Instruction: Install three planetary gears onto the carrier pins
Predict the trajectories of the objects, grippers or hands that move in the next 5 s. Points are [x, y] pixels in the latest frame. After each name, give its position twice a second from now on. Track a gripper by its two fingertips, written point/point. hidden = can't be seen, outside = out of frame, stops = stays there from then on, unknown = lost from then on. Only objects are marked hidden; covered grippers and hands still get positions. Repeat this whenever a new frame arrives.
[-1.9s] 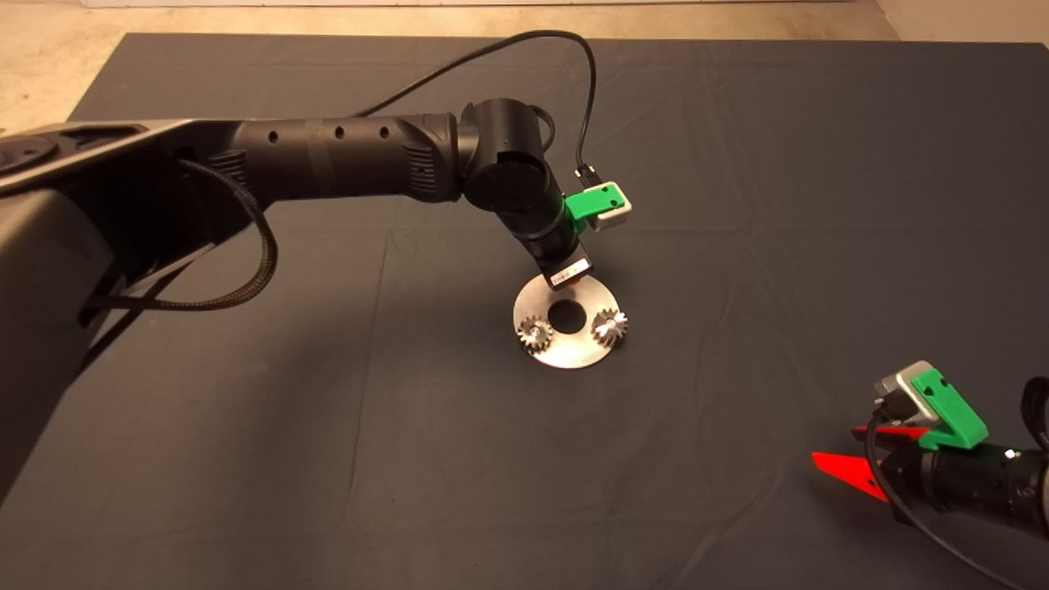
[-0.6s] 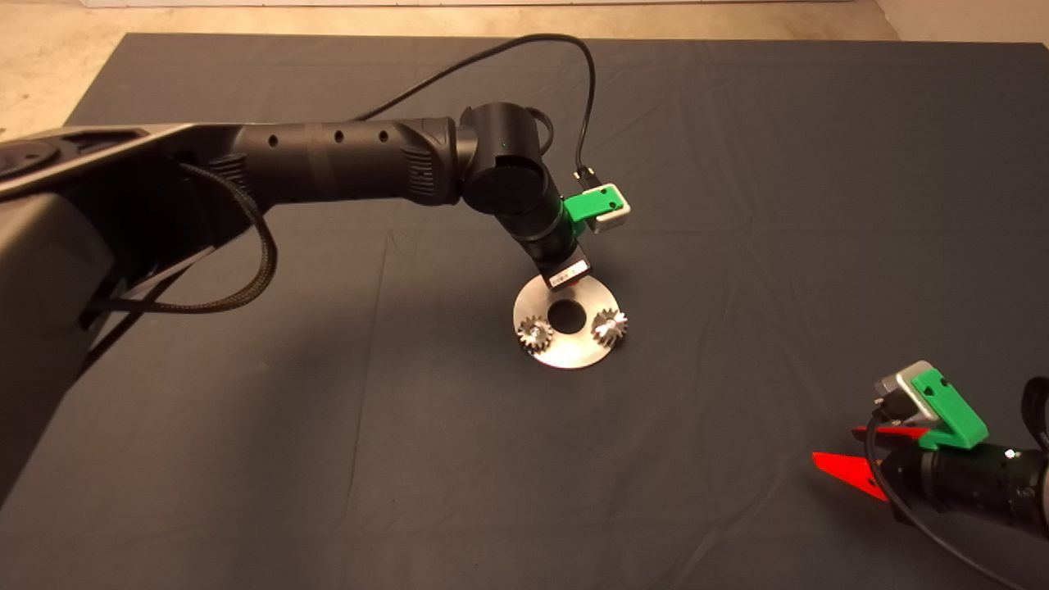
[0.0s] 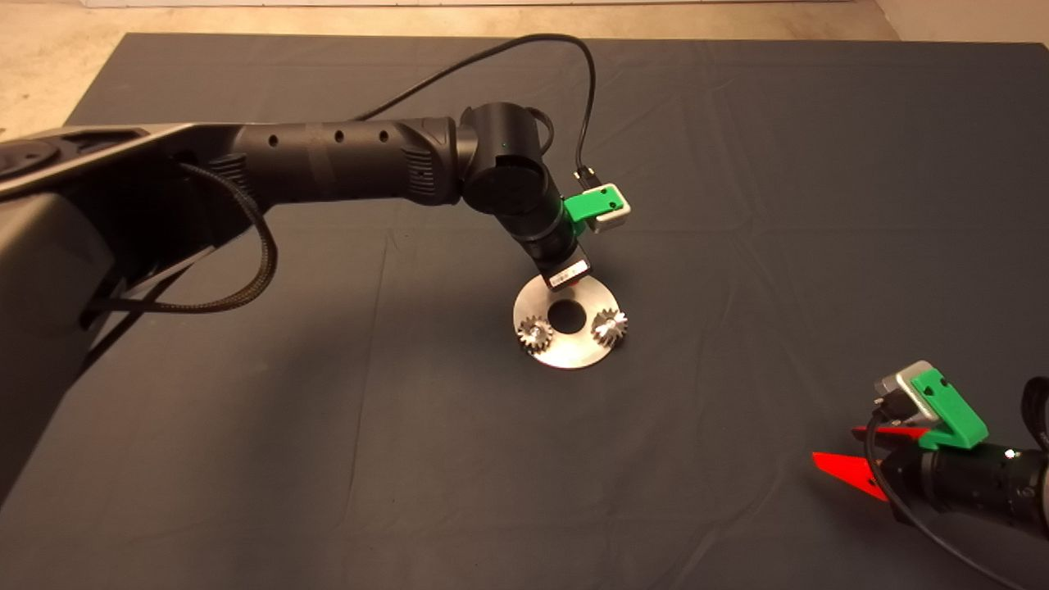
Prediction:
small steel gear: [567, 272] [571, 247] [572, 248] [572, 250] [572, 254] [570, 264] stops
robot's left gripper: [564, 262]/[571, 274] [565, 235]/[572, 247] [564, 236]/[571, 248] [558, 235]/[566, 247] [566, 243]/[574, 255] [567, 260]/[574, 271] [568, 257]/[575, 269] [562, 262]/[570, 273] [562, 258]/[569, 269] stops

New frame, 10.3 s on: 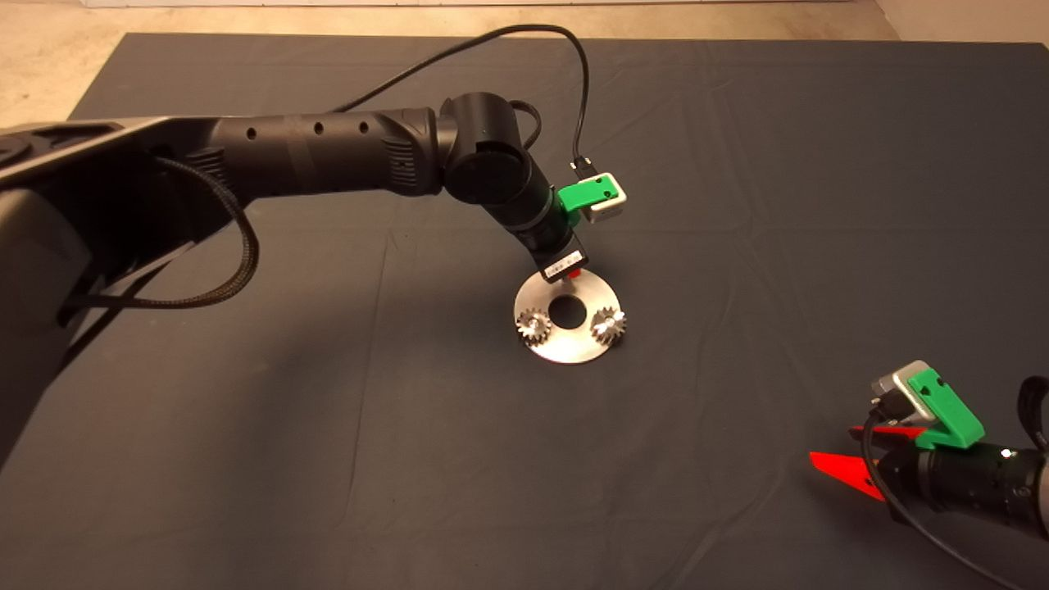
small steel gear: [569, 264] [570, 265] [570, 265] [570, 265] [570, 265] [570, 255] [570, 238] [573, 239] [570, 247] [564, 259] [568, 263]
robot's left gripper: [565, 254]/[572, 265] [566, 254]/[573, 266] [567, 254]/[573, 266] [566, 254]/[573, 266] [567, 254]/[573, 266] [566, 253]/[573, 264] [567, 225]/[574, 236] [568, 226]/[575, 238] [567, 239]/[574, 251] [560, 243]/[567, 255] [564, 251]/[570, 262]
robot's right gripper: [817, 450]/[851, 430] [817, 450]/[851, 430] [817, 450]/[851, 430] [817, 450]/[851, 430] [806, 449]/[840, 429] [787, 449]/[822, 428] [789, 449]/[823, 428] [790, 449]/[824, 428] stops

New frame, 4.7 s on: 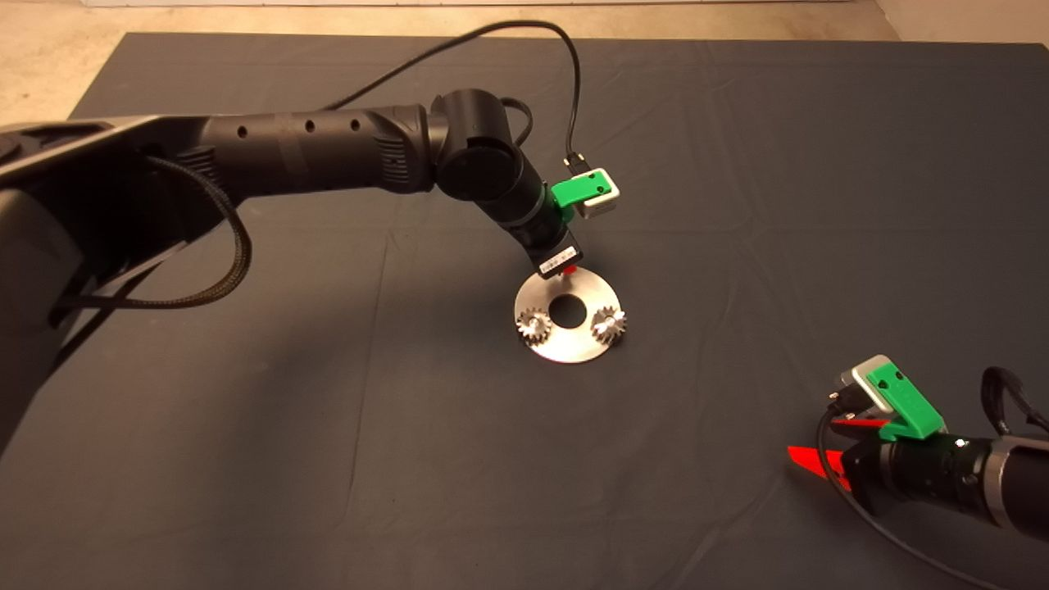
robot's left gripper: [562, 250]/[569, 262] [566, 253]/[573, 264] [572, 260]/[579, 271] [572, 260]/[579, 272] [572, 259]/[580, 273] [571, 259]/[581, 275] [569, 261]/[583, 283] [568, 261]/[583, 285] [538, 217]/[555, 246] [444, 213]/[461, 246] [287, 342]/[315, 384]
robot's right gripper: [795, 445]/[831, 424] [795, 442]/[832, 422] [795, 442]/[832, 422] [795, 442]/[832, 422] [795, 441]/[832, 421] [795, 441]/[832, 421] [795, 441]/[832, 421] [795, 441]/[832, 421] [790, 437]/[826, 417] [719, 396]/[753, 371] [646, 379]/[681, 345]

